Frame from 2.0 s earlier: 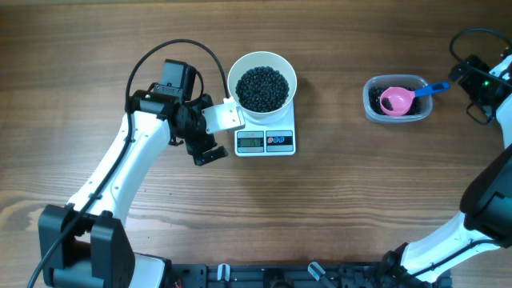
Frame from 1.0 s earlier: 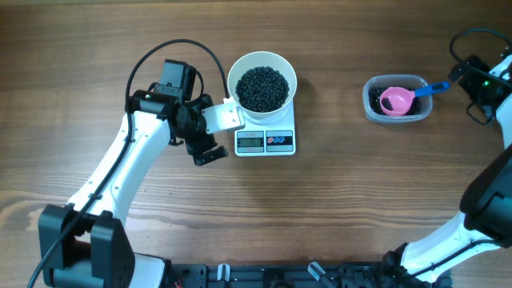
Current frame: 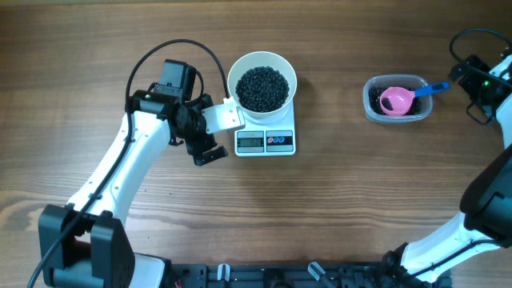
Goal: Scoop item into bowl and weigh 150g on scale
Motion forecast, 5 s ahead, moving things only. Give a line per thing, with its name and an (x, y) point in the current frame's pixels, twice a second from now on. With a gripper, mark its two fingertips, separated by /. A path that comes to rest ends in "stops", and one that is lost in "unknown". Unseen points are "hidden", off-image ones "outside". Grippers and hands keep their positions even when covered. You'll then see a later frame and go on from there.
robot's right gripper: (456, 68)/(481, 94) (454, 58)/(482, 82) (448, 10)/(493, 28) (452, 71)/(508, 78) (411, 131)/(469, 121) (395, 149)/(451, 137) (389, 143)/(439, 136) (369, 147)/(410, 146) stops

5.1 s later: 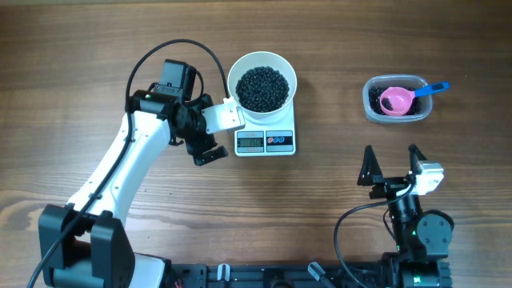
robot's left gripper: (216, 117)/(225, 154) (216, 117)/(225, 154) (216, 117)/(225, 154) (216, 117)/(225, 154) (216, 117)/(225, 154) (210, 104)/(221, 146) (204, 100)/(217, 145) (203, 118)/(217, 164) (157, 72)/(203, 82) (152, 92)/(191, 90) (145, 117)/(181, 115)

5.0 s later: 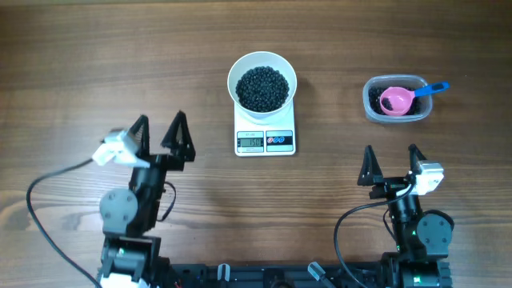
robot's left gripper: (145, 117)/(181, 115) (138, 137)/(174, 140) (140, 144)/(173, 145) (134, 159)/(164, 147) (132, 159)/(163, 147) (132, 159)/(163, 147) (129, 160)/(160, 146) (123, 161)/(153, 146) stops

